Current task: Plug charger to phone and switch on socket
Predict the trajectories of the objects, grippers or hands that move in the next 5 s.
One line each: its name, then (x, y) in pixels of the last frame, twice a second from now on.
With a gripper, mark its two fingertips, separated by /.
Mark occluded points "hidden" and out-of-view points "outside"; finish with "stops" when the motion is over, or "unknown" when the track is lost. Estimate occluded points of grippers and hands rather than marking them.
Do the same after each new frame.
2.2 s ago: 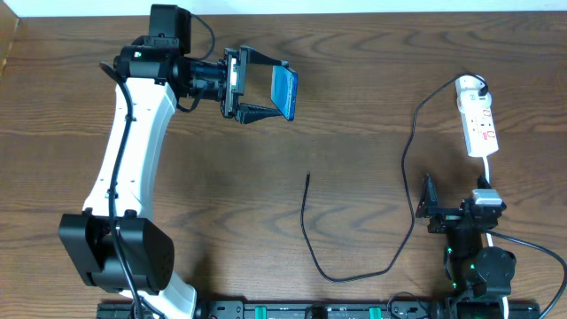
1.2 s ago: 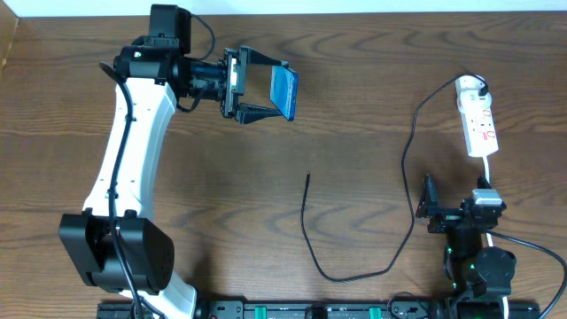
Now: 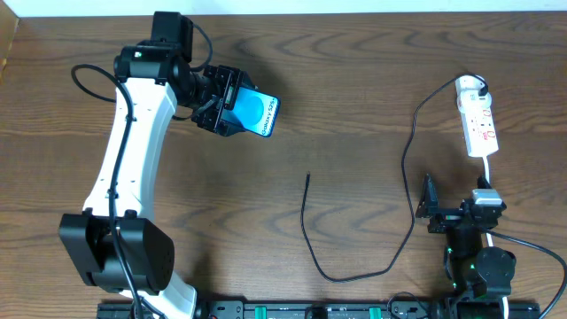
blue-screen smartphone: (249, 110) (253, 113) (254, 112) (268, 116) (280, 118) (293, 121) (309, 130) (324, 138) stops
robot's left gripper: (245, 123)/(256, 90) (247, 125)/(259, 92) (250, 125)/(262, 92) (262, 128)/(276, 96) (271, 129)/(286, 98) (284, 134)/(297, 102) (308, 141)/(323, 109) (316, 144)/(332, 113) stops
robot's right gripper: (428, 176)/(478, 177) (429, 175)/(479, 175) (418, 169)/(467, 159) (374, 133)/(394, 117) (350, 123)/(357, 128) (319, 131)/(330, 132) (320, 128)/(333, 133) (323, 126)/(334, 130) (323, 127)/(332, 131) (320, 131)/(326, 133) (322, 131)/(324, 132)

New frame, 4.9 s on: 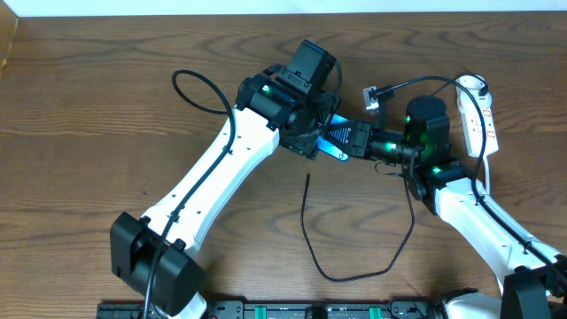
blue-screen smartphone: (325, 136) (325, 136) (326, 134) (338, 121) (344, 109) (346, 101) (353, 97) (359, 91) (365, 87) stops
robot's left gripper: (318, 143)/(333, 112) (318, 144)/(333, 112) (316, 148)/(336, 107) (301, 132)/(324, 88) (292, 122)/(313, 77) (308, 109)/(324, 64) (320, 108)/(338, 64) (330, 83)/(351, 42) (338, 89)/(353, 48) (344, 89)/(357, 52) (350, 88)/(360, 59)
robot's right gripper: (321, 131)/(325, 132) (323, 132)/(323, 132) (323, 132)/(323, 132) (344, 121)/(344, 121) (344, 107)/(344, 107) (346, 103)/(346, 103) (350, 97)/(350, 97) (357, 90)/(357, 90) (365, 86)/(365, 86) (365, 86)/(365, 86) (359, 88)/(359, 88)

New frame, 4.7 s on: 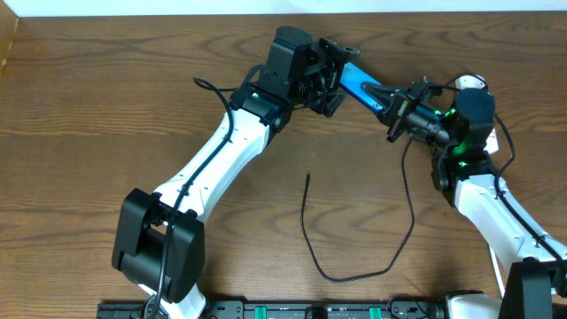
blue-screen smartphone: (363, 89) (363, 90) (363, 90) (363, 89) (353, 85) (303, 82) (251, 90) (222, 87) stops
robot's left gripper: (345, 90)/(357, 52) (351, 85)/(359, 62) (352, 77)/(355, 68) (353, 73)/(354, 71) (346, 74)/(347, 73) (305, 64)/(305, 63) (248, 70)/(248, 69) (233, 69)/(233, 68) stops
robot's right gripper: (361, 87)/(361, 87) (359, 88)/(359, 88) (359, 87)/(359, 87) (359, 88)/(359, 88) (373, 65)/(357, 106) (371, 86)/(369, 116) (339, 118)/(350, 141) (306, 127)/(337, 146) (298, 151)/(331, 164) (298, 168)/(332, 176) (298, 178)/(328, 182)

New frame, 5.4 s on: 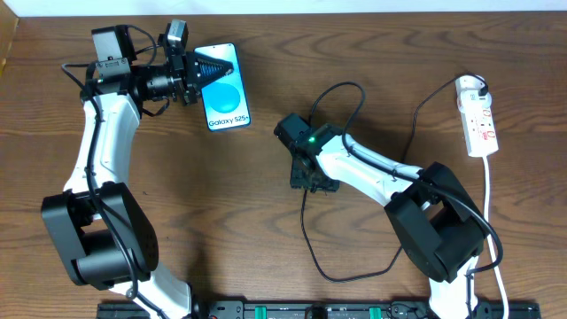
blue-screen smartphone: (222, 87) (222, 87) (222, 87) (222, 87) (218, 66) (214, 45) (214, 35) (225, 35) (216, 34) (216, 34) (221, 36)
black charging cable: (400, 249) (400, 249) (392, 238) (384, 227) (368, 219) (352, 211) (336, 194) (332, 191) stops
robot's left gripper: (233, 69)/(233, 68) (232, 69)/(232, 68) (233, 69)/(233, 68) (233, 69)/(233, 68) (230, 55)/(230, 55) (222, 24)/(222, 23) (218, 8)/(218, 7) (234, 11)/(233, 10) (218, 9)/(218, 8) (226, 11)/(226, 10) (227, 12)/(227, 11)
robot's right gripper: (302, 181)/(324, 184) (309, 184)/(316, 185) (307, 182)/(307, 182) (269, 142)/(269, 142) (254, 133)/(254, 133) (249, 119)/(249, 119) (245, 96)/(245, 96) stops

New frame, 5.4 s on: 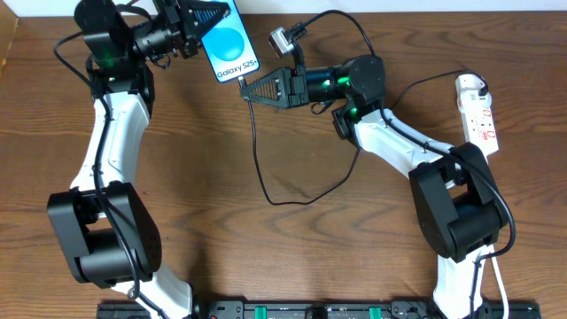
blue-screen smartphone: (224, 36) (224, 39) (223, 39) (225, 43) (209, 47) (206, 48) (232, 50) (231, 64) (222, 80) (235, 105) (265, 122)
black charging cable: (332, 190) (332, 190) (331, 188) (333, 187) (321, 188) (319, 188) (327, 184) (329, 186) (327, 191) (329, 208) (338, 225)
robot's left gripper: (231, 12)/(231, 11) (233, 15)/(233, 14) (233, 14)/(233, 14) (237, 21)/(237, 20) (216, 23)/(216, 22) (216, 24)/(216, 23) (243, 29)/(243, 28) (258, 61)/(258, 60) (232, 61)/(233, 61) (239, 92)/(240, 91) (276, 111)/(277, 110)
robot's right gripper: (244, 94)/(244, 94) (244, 96)/(244, 96) (242, 94)/(242, 94) (246, 77)/(242, 84) (289, 58)/(293, 79) (309, 110)/(324, 132) (355, 111)/(389, 126) (376, 110)/(418, 124) (377, 119)/(420, 132) (372, 120)/(415, 131) (372, 120)/(415, 131)

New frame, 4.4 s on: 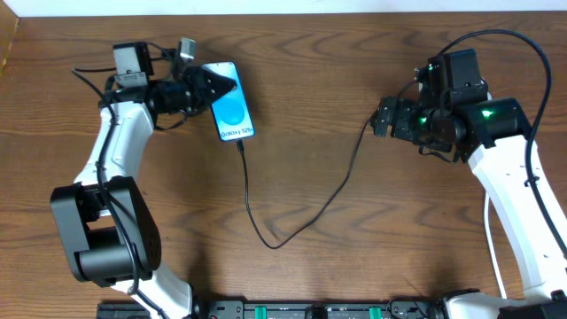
blue-screen smartphone: (229, 101) (259, 120) (289, 131) (295, 133) (302, 135) (305, 137) (304, 142) (303, 147) (303, 149) (294, 152) (297, 152)
black charging cable: (328, 205) (335, 221) (349, 240) (355, 242) (360, 244) (364, 245) (368, 249) (371, 253) stops
robot's left gripper: (234, 85)/(235, 85) (267, 106)/(268, 105) (297, 119)/(298, 119) (317, 122)/(317, 122) (313, 121)/(313, 121) (308, 127)/(309, 126) (303, 135)/(304, 134) (298, 136)/(312, 129) (293, 138)/(317, 127) (276, 141)/(305, 129) (276, 141)/(307, 131)

